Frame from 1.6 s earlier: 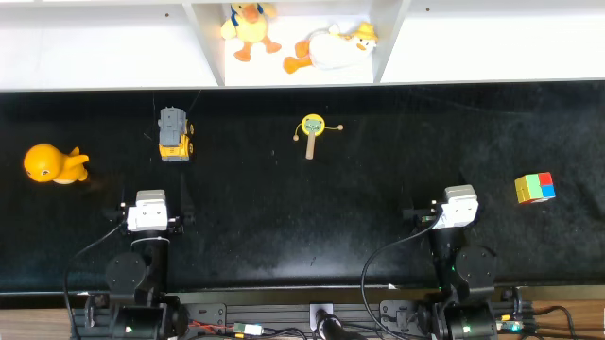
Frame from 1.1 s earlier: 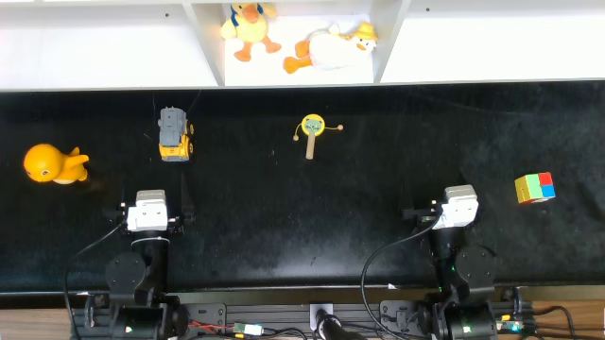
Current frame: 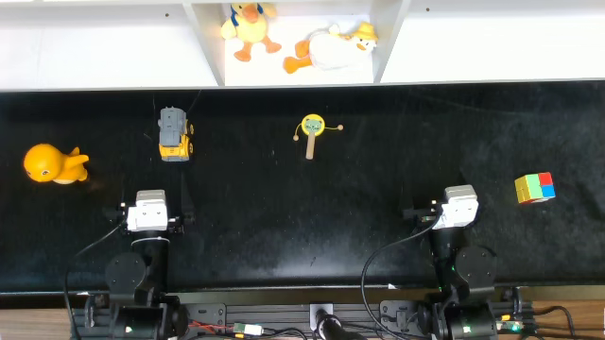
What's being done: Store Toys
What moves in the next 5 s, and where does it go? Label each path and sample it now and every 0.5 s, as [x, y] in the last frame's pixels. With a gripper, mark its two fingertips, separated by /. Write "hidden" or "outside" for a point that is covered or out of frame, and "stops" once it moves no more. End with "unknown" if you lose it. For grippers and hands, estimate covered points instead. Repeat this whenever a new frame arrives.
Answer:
robot's left gripper: [128, 175]/[181, 175] [128, 175]/[181, 175] [131, 175]/[185, 176] [135, 182]/[186, 182] [112, 175]/[165, 168] [94, 185]/[141, 168] [95, 192]/[141, 184] [95, 191]/[143, 186] [95, 196]/[142, 189] [60, 202]/[111, 191] [28, 205]/[80, 193]

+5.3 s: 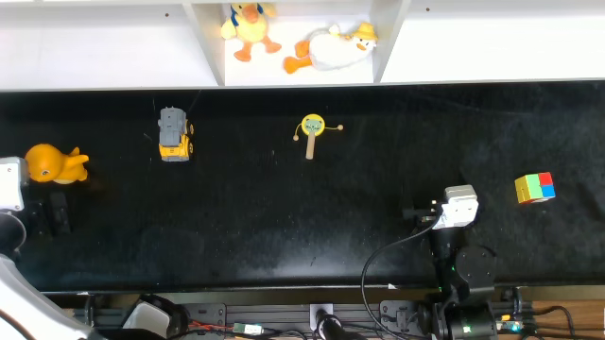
orange toy dinosaur: [55, 165] [55, 165] [55, 165] [55, 165] [53, 163] [51, 153] [61, 123] [48, 92] [27, 60] [42, 59] [60, 51]
robot's left gripper: [21, 202]/[74, 195] [4, 190]/[59, 185] [7, 180]/[58, 177] [13, 169]/[64, 168] [24, 174]/[63, 172] [31, 161]/[42, 161] [53, 128]/[57, 129] [31, 101]/[35, 101] [13, 78]/[17, 77] [25, 73]/[30, 73] [48, 63]/[53, 63]

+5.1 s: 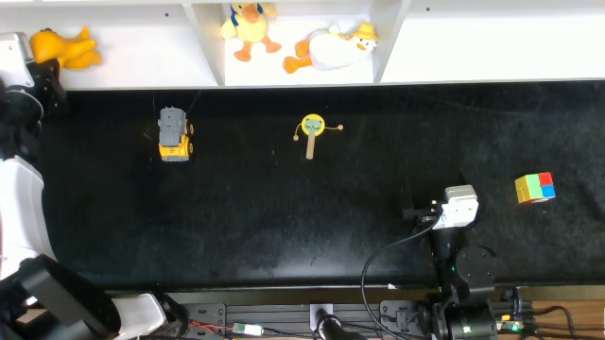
orange toy dinosaur: [63, 49] [61, 55] [63, 54] [67, 50] [71, 46] [70, 43] [71, 40] stops
robot's left gripper: [50, 63]/[56, 62] [42, 69]/[48, 68] [49, 68]/[55, 67] [49, 66]/[56, 65] [59, 57]/[67, 56] [58, 53]/[68, 53] [60, 47]/[72, 47] [39, 46]/[92, 45] [48, 59]/[99, 57] [53, 96]/[106, 92] [98, 151]/[146, 147]

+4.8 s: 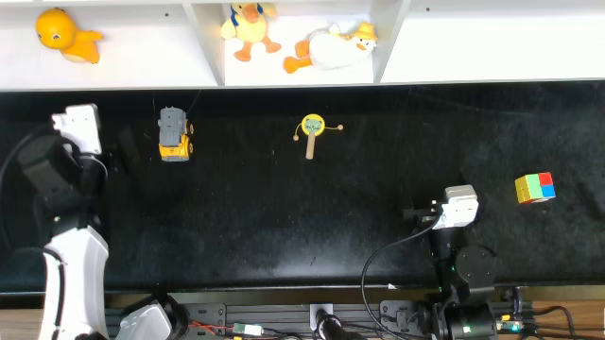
grey and yellow toy truck: [175, 135] [175, 135] [175, 135] [175, 135] [175, 135] [175, 135] [175, 135] [175, 135] [174, 134] [170, 126] [161, 107]
robot's left gripper: [80, 133]/[130, 129] [110, 164]/[157, 162] [145, 151]/[188, 156] [158, 151]/[199, 156] [148, 143]/[191, 147] [149, 141]/[191, 144] [153, 140]/[195, 144] [156, 138]/[190, 141] [163, 137]/[181, 138] [160, 140]/[179, 141] [149, 128]/[170, 131]

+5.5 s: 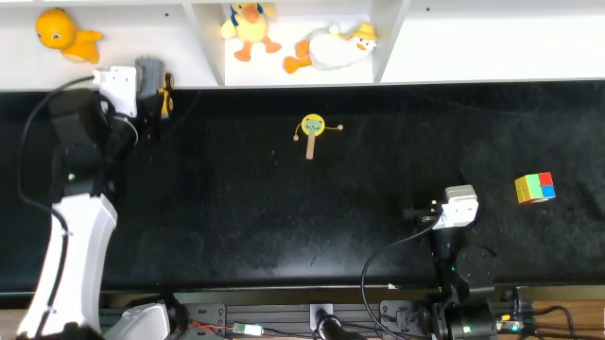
grey and yellow toy truck: [152, 89] [147, 59] [155, 44] [161, 42] stops
robot's left gripper: [139, 93]/[160, 95] [132, 58]/[154, 60] [140, 47]/[161, 50] [150, 45]/[170, 49] [152, 45]/[172, 49] [143, 44]/[179, 49] [137, 46]/[183, 52] [140, 84]/[187, 90] [140, 129]/[189, 136] [123, 140]/[180, 148] [120, 155]/[178, 159]

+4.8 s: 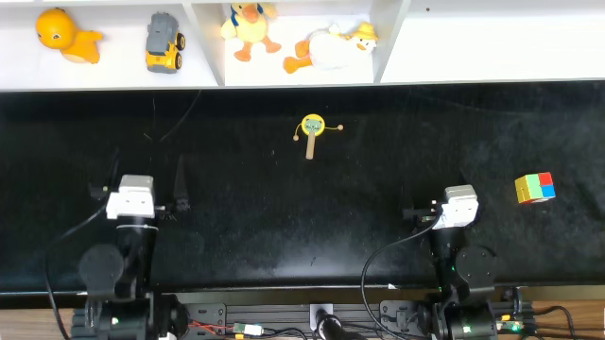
robot's left gripper: [122, 150]/[180, 156] [130, 168]/[185, 173] [133, 173]/[187, 178] stops
robot's right gripper: [407, 178]/[459, 171] [407, 178]/[459, 171] [407, 178]/[459, 171] [407, 178]/[459, 171] [407, 178]/[459, 171] [407, 178]/[459, 171] [401, 178]/[449, 174] [387, 176]/[433, 170] [383, 187]/[431, 185] [360, 181]/[410, 185] [329, 151]/[377, 157]

